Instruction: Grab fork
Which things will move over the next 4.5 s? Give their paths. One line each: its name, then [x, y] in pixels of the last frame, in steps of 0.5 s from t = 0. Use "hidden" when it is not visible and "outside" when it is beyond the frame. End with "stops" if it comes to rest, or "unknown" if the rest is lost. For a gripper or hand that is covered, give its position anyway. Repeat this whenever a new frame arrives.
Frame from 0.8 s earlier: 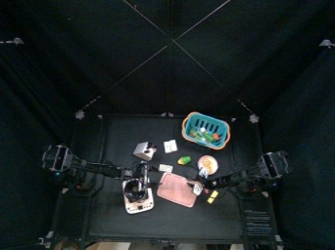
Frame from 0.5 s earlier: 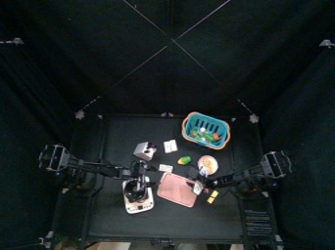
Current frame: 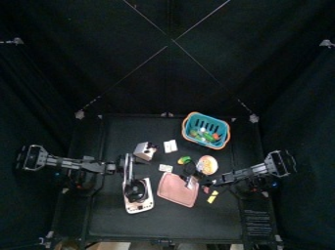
robot's left gripper: [144, 168] [133, 150] [130, 152] [130, 152] [130, 152] [130, 153] [131, 152] stops
robot's right gripper: [182, 170] [171, 163] [158, 163] [157, 160] [154, 159] [153, 161] [152, 161] stops

